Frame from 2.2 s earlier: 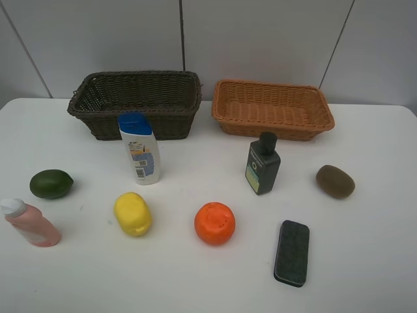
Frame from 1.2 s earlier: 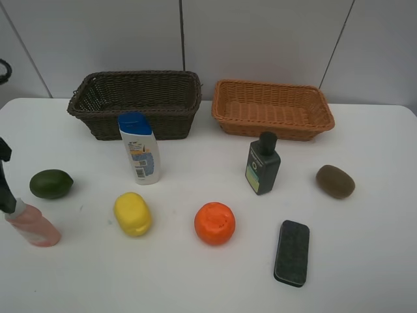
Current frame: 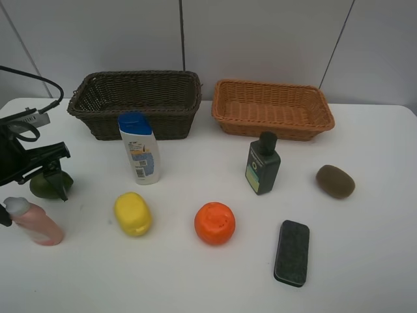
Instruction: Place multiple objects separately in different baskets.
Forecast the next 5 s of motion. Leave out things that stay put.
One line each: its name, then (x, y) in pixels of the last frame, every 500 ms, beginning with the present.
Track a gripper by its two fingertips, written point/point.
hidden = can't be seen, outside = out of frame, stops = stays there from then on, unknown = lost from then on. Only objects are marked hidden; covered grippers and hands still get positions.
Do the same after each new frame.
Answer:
pink bottle with white cap: (36, 223) (39, 222) (29, 211) (65, 78) (109, 72) (141, 109) stops
dark green lime: (51, 184) (51, 184) (51, 184) (51, 184) (51, 184) (51, 184) (51, 184) (51, 184) (51, 185) (49, 189) (47, 193)
left gripper: (8, 226)/(66, 200) (24, 231)/(51, 220) (8, 217)/(38, 209) (47, 82)/(71, 79) (82, 65)/(105, 60) (79, 75)/(114, 69) (56, 88)/(96, 84) (4, 136)/(41, 152) (30, 164)/(48, 180) (33, 173)/(53, 190) (36, 182)/(59, 200)

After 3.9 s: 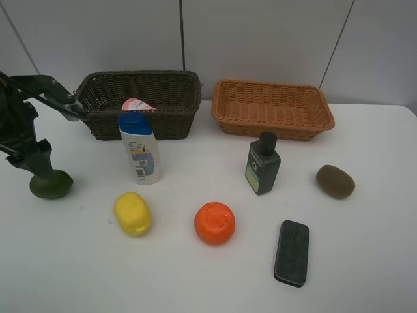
dark green lime: (51, 184) (50, 188) (48, 192) (46, 196) (50, 179) (94, 96) (197, 50) (247, 76) (243, 99) (242, 111) (245, 109)
left gripper: (29, 163)/(47, 179) (33, 172)/(52, 188) (36, 181)/(58, 198) (39, 190)/(64, 208) (39, 175)/(69, 189) (75, 99)/(113, 101) (182, 53)/(217, 52) (233, 69)/(259, 70) (216, 51)/(247, 59) (195, 51)/(226, 65) (168, 73)/(193, 90)

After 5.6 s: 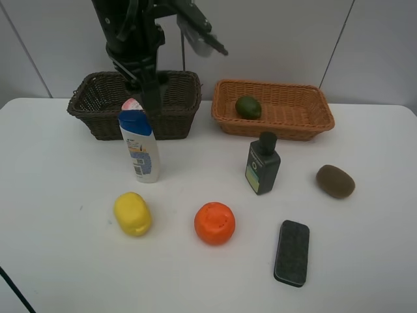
white shampoo bottle with blue cap: (141, 147) (141, 147) (141, 147) (141, 147) (141, 146) (136, 147) (150, 107) (148, 82) (140, 99) (141, 104) (143, 102)
left gripper: (138, 98)/(156, 118) (136, 110)/(152, 130) (131, 123)/(142, 144) (131, 130)/(143, 151) (133, 137)/(144, 156) (133, 142)/(141, 155) (144, 100)/(158, 109) (141, 77)/(155, 82) (129, 67)/(157, 76) (127, 74)/(164, 74) (88, 148)/(139, 143)

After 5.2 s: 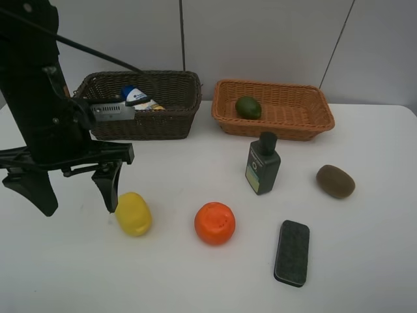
dark green lime: (248, 108) (248, 108) (248, 108) (248, 108) (248, 108) (248, 108) (255, 102) (260, 106) stops
yellow lemon: (133, 214) (133, 214) (133, 214) (127, 219) (139, 178) (188, 96) (231, 95) (234, 105) stops
left gripper: (49, 216)/(111, 213) (90, 220)/(143, 204) (106, 233)/(154, 216) (106, 245)/(149, 231) (126, 198)/(162, 192) (180, 109)/(211, 107) (216, 85)/(247, 85) (201, 76)/(237, 78) (104, 77)/(151, 78) (38, 80)/(93, 79) outside

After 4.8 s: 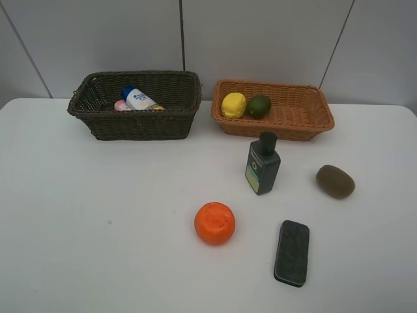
brown kiwi: (336, 181) (336, 181) (336, 181) (336, 181) (336, 181) (336, 181) (336, 181) (336, 181) (342, 185) (333, 148) (309, 114)
right gripper: outside outside outside outside outside (364, 168)/(416, 168) (343, 172)/(387, 170) (319, 181)/(355, 173) (322, 193)/(354, 182) (313, 156)/(346, 150) (296, 110)/(332, 113)

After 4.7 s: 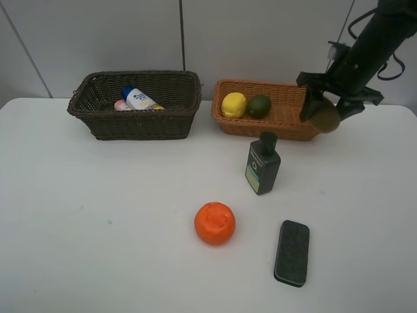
brown kiwi: (323, 115) (298, 114) (280, 113) hidden hidden hidden (289, 119) stops
dark square bottle with green label: (263, 164) (263, 164) (263, 164) (263, 164) (263, 164) (263, 164) (261, 156) (239, 106) (184, 28) (171, 75) (164, 100)
right gripper: (302, 121)/(339, 119) (290, 102)/(326, 108) (275, 96)/(311, 104) (248, 129)/(292, 126) (239, 153)/(284, 141) (243, 167)/(281, 154) (246, 165)/(274, 154) (232, 111)/(253, 103) (183, 26)/(201, 22) (175, 61)/(199, 62) (187, 87)/(221, 87)

